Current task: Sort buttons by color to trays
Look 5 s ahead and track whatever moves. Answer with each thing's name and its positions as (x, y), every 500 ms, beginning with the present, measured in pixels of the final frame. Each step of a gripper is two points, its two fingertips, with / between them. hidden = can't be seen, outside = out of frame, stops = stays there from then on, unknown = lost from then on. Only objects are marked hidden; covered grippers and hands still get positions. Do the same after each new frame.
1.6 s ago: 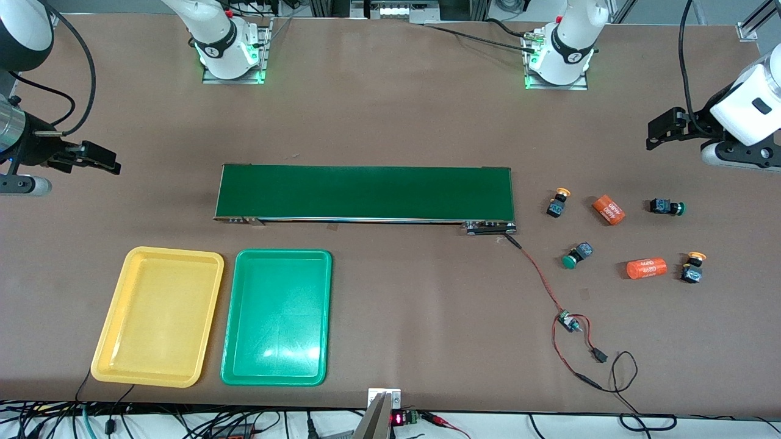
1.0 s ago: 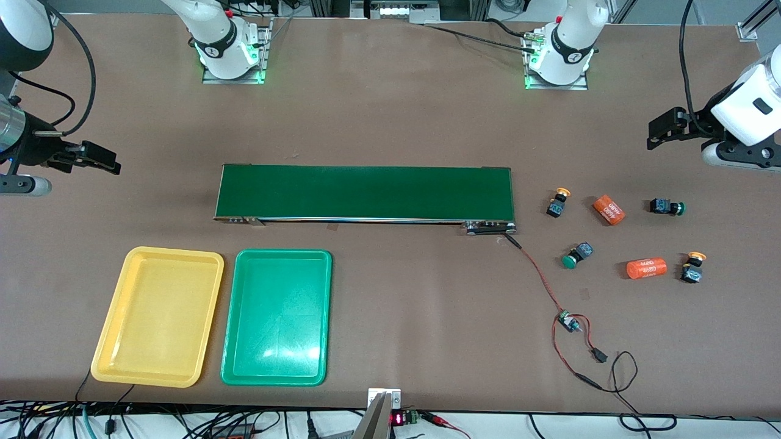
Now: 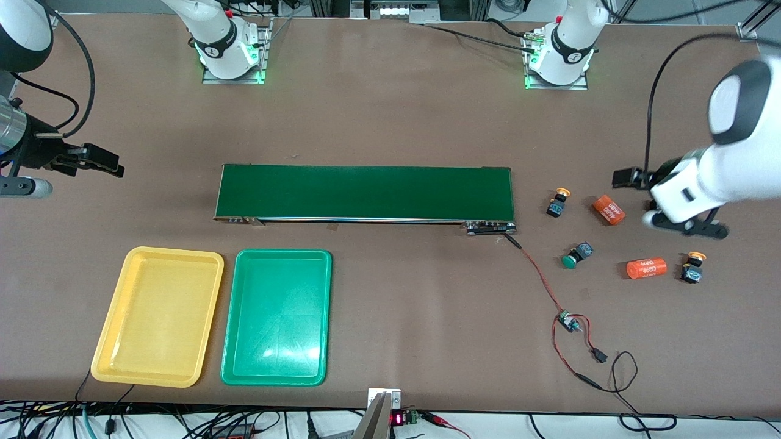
green push button: (577, 255) (577, 255) (577, 255) (577, 255) (578, 254) hidden hidden (481, 188) (479, 188) (471, 188) (464, 188)
robot's left gripper: (614, 186)/(655, 194) (595, 228)/(625, 251) (568, 238)/(592, 263) (576, 248)/(587, 262) (579, 238)/(588, 250) (533, 195)/(545, 203) (491, 179)/(506, 181) (478, 182)/(496, 184) (505, 183)/(541, 184) (595, 217)/(634, 220) (630, 235)/(665, 256)

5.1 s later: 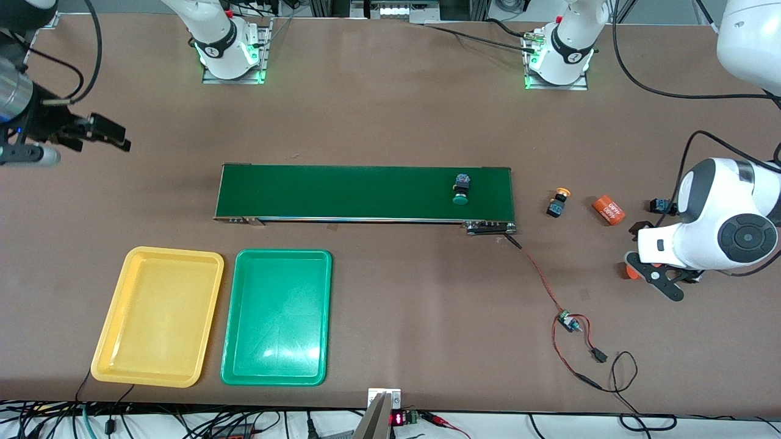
green push button: (461, 188) (453, 188) (445, 188) (437, 188) (430, 188) (421, 188) (412, 188) (404, 188) (396, 188) (389, 188) (381, 188)
orange cylinder: (646, 267) (646, 267) (645, 267) (639, 266) (595, 251) (522, 214) hidden (477, 187) (474, 187) (467, 187) (459, 187)
robot's left gripper: (637, 239)/(668, 265) (642, 251)/(664, 281) (641, 256)/(651, 276) (638, 258)/(644, 275) (590, 245)/(590, 264) (525, 202)/(526, 220) (480, 177)/(481, 195) (487, 172)/(489, 196) (511, 175)/(521, 209) (562, 197)/(586, 224) (551, 199)/(578, 218)
robot's right gripper: (83, 147)/(127, 147) (114, 129)/(154, 129) (165, 151)/(205, 149) (201, 159)/(241, 156) (240, 163)/(278, 160) (264, 167)/(301, 166) (282, 171)/(318, 171) (282, 173)/(318, 173) (281, 173)/(317, 173) (287, 170)/(322, 173) (304, 167)/(339, 171)

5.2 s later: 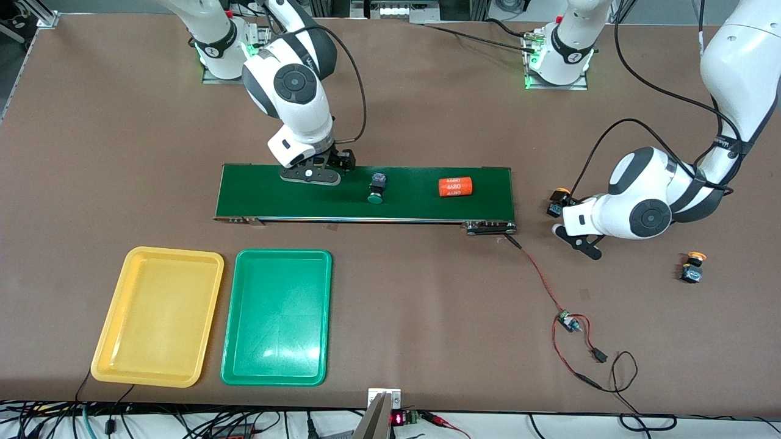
green push button: (377, 188) (369, 188) (362, 188) (355, 188) (347, 190) (339, 192) (303, 212) (252, 242) (245, 256) (257, 263) (269, 270)
orange cylinder: (455, 187) (448, 187) (440, 187) (432, 187) (424, 187) (417, 187) (409, 187) (401, 187) (394, 186) (386, 186) (378, 185)
yellow push button: (558, 202) (558, 202) (558, 202) (558, 202) hidden hidden hidden hidden hidden hidden (455, 190)
robot's left gripper: (555, 201)/(582, 219) (567, 202)/(591, 225) (576, 209)/(603, 231) (563, 204)/(590, 225) (550, 199)/(577, 216) (547, 200)/(563, 211) (553, 202)/(564, 210) (518, 188)/(532, 194) (466, 187)/(480, 188) (456, 195)/(479, 194) (508, 203)/(546, 195)
robot's right gripper: (308, 169)/(342, 173) (324, 175)/(357, 179) (333, 181)/(366, 185) (333, 183)/(365, 188) (334, 184)/(363, 189) (337, 194)/(351, 196) (294, 213)/(311, 215) (230, 245)/(248, 245) (240, 271)/(257, 270) (257, 271)/(272, 268) (259, 272)/(273, 270)

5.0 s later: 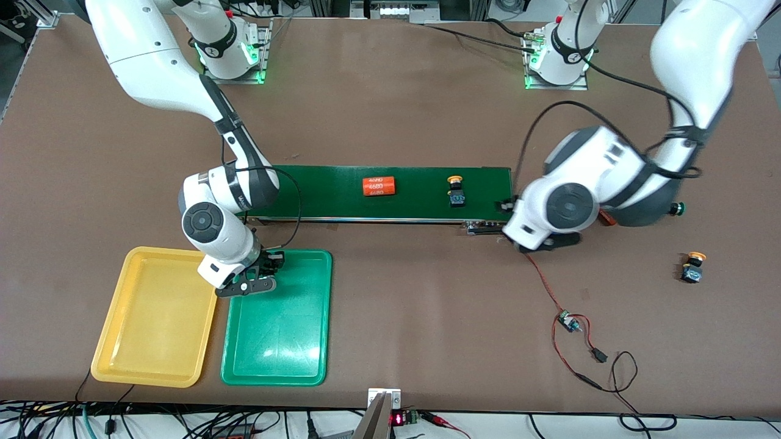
orange cylinder: (378, 185) (371, 185) (363, 185) (356, 185) (348, 185) (340, 185) (332, 185) (324, 185) (316, 185) (308, 185) (300, 185)
yellow push button: (455, 190) (448, 190) (441, 190) (433, 190) (425, 190) (418, 190) (410, 190) (402, 190) (393, 190) (385, 190) (377, 189)
yellow push button: (693, 267) (693, 267) hidden hidden hidden hidden hidden (686, 261) (662, 247) (608, 222) (523, 202)
robot's left gripper: (507, 202)/(544, 195) (592, 222)/(630, 214) (635, 244)/(675, 249) (654, 250)/(687, 265) (667, 259)/(699, 277) (672, 259)/(705, 276) (672, 261)/(702, 274) (677, 262)/(692, 269) (652, 245)/(665, 251) (603, 221)/(617, 224) (502, 202)/(517, 204)
robot's right gripper: (259, 272)/(273, 270) (254, 272)/(279, 269) (247, 271)/(278, 266) (229, 249)/(263, 246) (203, 220)/(240, 217) (178, 187)/(218, 185) (202, 168)/(239, 169) (233, 157)/(269, 161) (260, 162)/(295, 168) (267, 166)/(304, 172) (271, 168)/(307, 173)

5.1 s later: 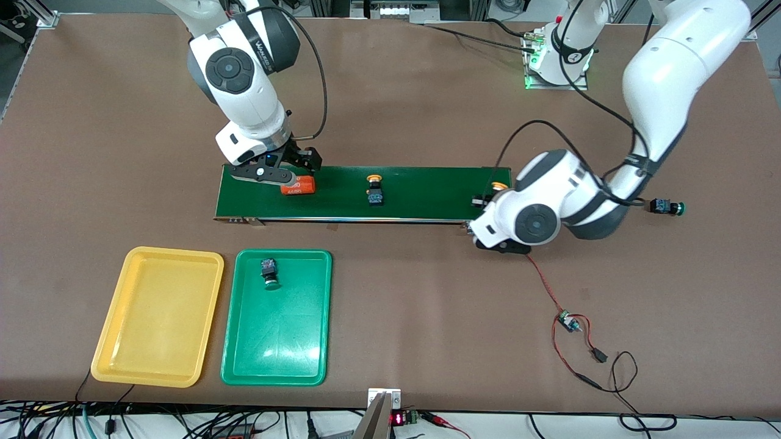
orange cylinder: (298, 185) (290, 184) (282, 184) (274, 184) (267, 184) (260, 184) (254, 184) (247, 184) (241, 184) (233, 183) (224, 183)
yellow push button: (375, 189) (366, 189) (359, 189) (351, 189) (345, 189) (338, 189) (329, 191) (319, 193) hidden (170, 218) (148, 238)
yellow push button: (495, 196) (464, 196) (456, 196) (449, 196) (443, 196) (436, 196) (429, 196) (422, 196) (415, 196) (407, 196) (400, 196)
orange cylinder: hidden (608, 210) (608, 210) (608, 210) (608, 210) (608, 210) (605, 209) (602, 209) (587, 204) (548, 199) (497, 195)
robot's left gripper: (484, 198)/(499, 200) (453, 197)/(473, 197) (464, 201)/(498, 200) (537, 224)/(572, 214) (601, 232)/(633, 217) (612, 221)/(640, 204) (601, 218)/(627, 202) (595, 212)/(609, 203) (579, 207)/(594, 197) (538, 202)/(551, 189) (481, 199)/(492, 185)
robot's right gripper: (274, 168)/(310, 173) (276, 169)/(312, 174) (291, 176)/(326, 179) (310, 182)/(344, 182) (315, 187)/(348, 186) (317, 191)/(350, 189) (320, 196)/(343, 195) (314, 205)/(329, 205) (254, 214)/(271, 214) (170, 227)/(187, 228) (141, 243)/(158, 243)

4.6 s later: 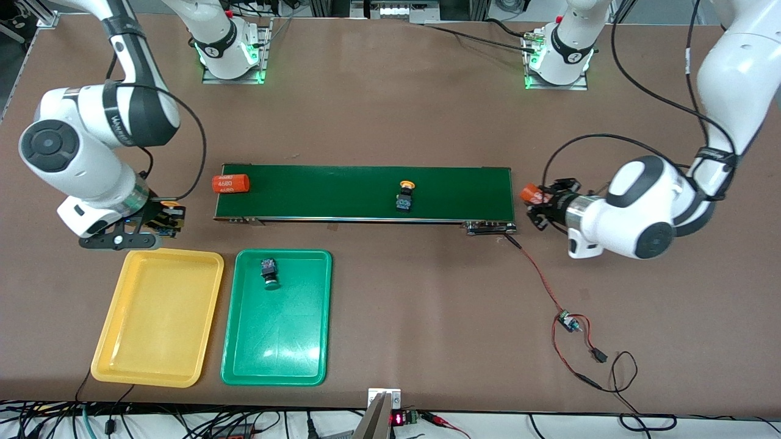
orange cylinder: (231, 183) (222, 183) (211, 193) (203, 211) (201, 221) stops
yellow push button: (170, 218) (141, 244) (135, 265) (137, 278) (141, 282) stops
yellow push button: (405, 196) (398, 196) (390, 195) (383, 195) (376, 195) (369, 195) (361, 195) (353, 195) (345, 195) (338, 195) (330, 195)
orange cylinder: (537, 198) (484, 194) (463, 196) (457, 193) (453, 188) (444, 192) (436, 192) (430, 190) (423, 189) (416, 189) (407, 189)
robot's left gripper: (526, 202)/(538, 189) (473, 200)/(483, 185) (452, 204)/(461, 189) (451, 209)/(467, 180) (494, 229)/(510, 197) (533, 241)/(555, 213) (568, 234)/(598, 214) (609, 228)/(645, 218) (637, 213)/(672, 211) (645, 201)/(679, 213) (655, 189)/(676, 215)
robot's right gripper: (158, 229)/(176, 229) (135, 249)/(152, 249) (129, 271)/(145, 271) (125, 288)/(140, 287) (120, 289)/(150, 288) (146, 261)/(176, 263) (195, 225)/(226, 230) (250, 202)/(281, 208) (287, 196)/(317, 203) (294, 200)/(326, 205) (296, 192)/(331, 195)

